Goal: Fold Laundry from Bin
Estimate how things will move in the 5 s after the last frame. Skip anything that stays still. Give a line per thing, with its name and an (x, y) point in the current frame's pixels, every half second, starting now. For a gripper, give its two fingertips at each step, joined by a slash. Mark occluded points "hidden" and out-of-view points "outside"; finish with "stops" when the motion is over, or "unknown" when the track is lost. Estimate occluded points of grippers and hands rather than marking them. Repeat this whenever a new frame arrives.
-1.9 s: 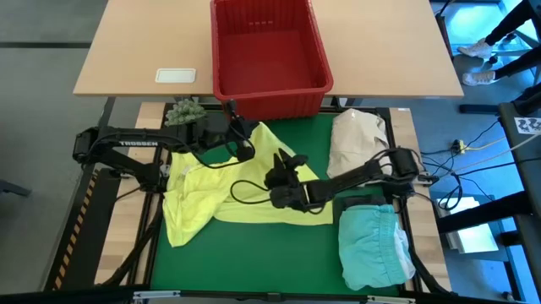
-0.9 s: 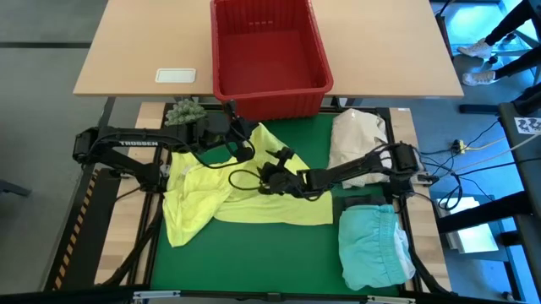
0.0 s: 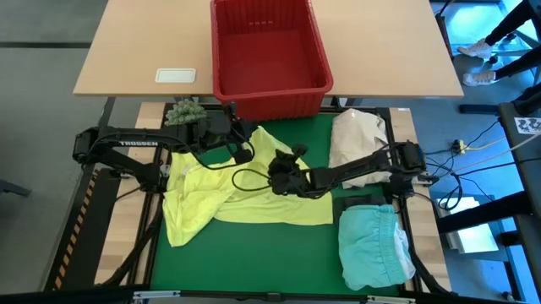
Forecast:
yellow shirt: (241, 186) (241, 186) (241, 186) (241, 186) (241, 186) (243, 188) (244, 190) (243, 193) (242, 195) stops
robot's left gripper: (259, 126)/(259, 126) (259, 127)/(259, 127) (260, 128)/(260, 128) (262, 131)/(262, 131) (261, 131)/(261, 131) (259, 140)/(259, 140) (263, 159)/(263, 159) (261, 183)/(261, 183) (263, 209)/(263, 209) (263, 203)/(263, 203) (264, 230)/(264, 230)
robot's right gripper: (277, 150)/(277, 150) (265, 162)/(266, 160) (254, 164)/(264, 149) (257, 149)/(267, 138) (270, 148)/(270, 147) (299, 148)/(299, 148) (313, 136)/(313, 136) (313, 156)/(313, 156) (316, 174)/(316, 174) (320, 171)/(320, 171) (322, 184)/(322, 184)

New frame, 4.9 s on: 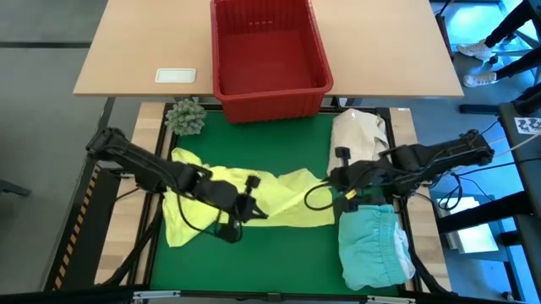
yellow shirt: (240, 198) (238, 199) (237, 200) (236, 200) (236, 199) (236, 200) (234, 202) (230, 206) stops
robot's left gripper: (263, 223)/(263, 223) (266, 240)/(266, 240) (265, 245)/(265, 245) (267, 241)/(265, 245) (256, 220)/(254, 227) (239, 215)/(238, 221) (226, 212)/(225, 219) (209, 218)/(207, 225) (228, 221)/(227, 228) (255, 216)/(253, 223) (258, 207)/(256, 214)
robot's right gripper: (323, 180)/(323, 180) (322, 197)/(322, 197) (322, 211)/(322, 211) (324, 211)/(324, 211) (322, 216)/(322, 215) (327, 221)/(324, 212) (327, 210)/(325, 199) (318, 210)/(316, 199) (315, 219)/(313, 208) (308, 220)/(306, 210) (300, 216)/(299, 205)

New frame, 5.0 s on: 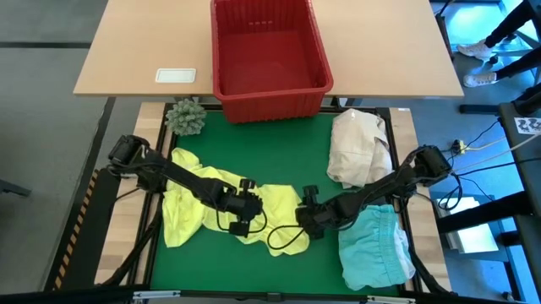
robot's left gripper: (258, 207)/(256, 214) (260, 212)/(258, 219) (258, 213)/(256, 220) (255, 214)/(254, 221) (260, 216)/(258, 223) (278, 214)/(276, 221) (283, 212)/(282, 219) (284, 212)/(282, 219) (284, 213)/(282, 220) (285, 215)/(283, 223) (285, 208)/(283, 223)
robot's right gripper: (300, 216)/(299, 205) (290, 219)/(289, 207) (313, 209)/(312, 198) (305, 218)/(304, 207) (300, 218)/(299, 207) (295, 220)/(294, 209) (298, 217)/(297, 206) (299, 219)/(298, 208) (293, 217)/(293, 216) (286, 216)/(286, 215) (283, 214)/(283, 214)

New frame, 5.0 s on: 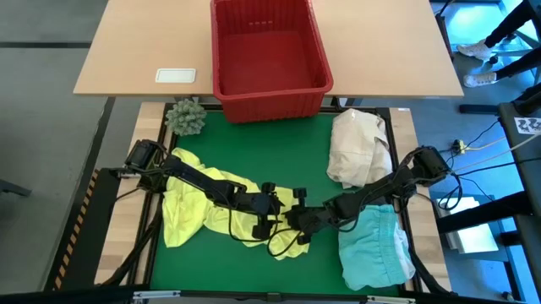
robot's left gripper: (285, 208)/(283, 223) (285, 210)/(284, 222) (288, 216)/(288, 216) (287, 218)/(287, 218) (291, 219)/(291, 219) (293, 219)/(293, 219) (296, 219)/(296, 219) (292, 215)/(292, 215) (292, 213)/(292, 213) stops
robot's right gripper: (283, 214)/(283, 214) (281, 215)/(281, 215) (284, 214)/(284, 214) (300, 215)/(299, 203) (305, 220)/(307, 206) (299, 219)/(303, 206) (296, 206)/(301, 195) (303, 201)/(310, 190) (305, 207)/(310, 195) (298, 209)/(304, 197) (290, 203)/(296, 191)

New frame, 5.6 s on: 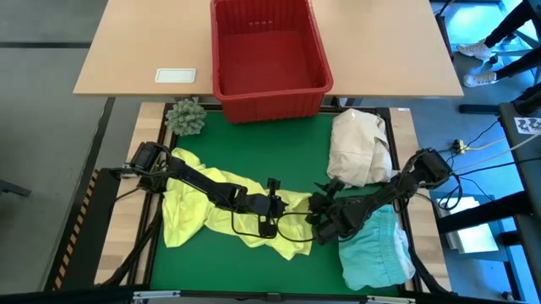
robot's left gripper: (292, 208)/(292, 208) (292, 208)/(292, 208) (292, 206)/(292, 206) (293, 203)/(293, 203) (293, 204)/(293, 204) (290, 203)/(290, 203) (290, 203)/(290, 203) (291, 203)/(291, 203) (291, 203)/(290, 206) (278, 206)/(277, 212) (274, 205)/(273, 211)
robot's right gripper: (307, 193)/(315, 183) (310, 203)/(318, 192) (305, 207)/(312, 195) (298, 208)/(304, 196) (298, 202)/(305, 191) (304, 197)/(311, 186) (303, 196)/(309, 186) (300, 191)/(300, 190) (309, 180)/(310, 180) (321, 181)/(321, 181) (326, 184)/(328, 176)

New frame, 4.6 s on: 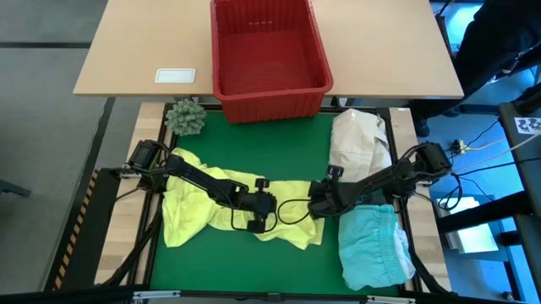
robot's left gripper: (275, 205)/(275, 211) (273, 205)/(273, 211) (273, 205)/(272, 211) (270, 204)/(269, 210) (261, 201)/(261, 207) stops
robot's right gripper: (322, 182)/(322, 182) (326, 185)/(329, 176) (320, 202)/(320, 201) (324, 190)/(324, 190) (327, 183)/(328, 183) (312, 188)/(312, 188) (316, 168)/(316, 168) (324, 171)/(324, 171) (313, 212)/(313, 212) (297, 246)/(296, 235) (300, 245)/(300, 232)

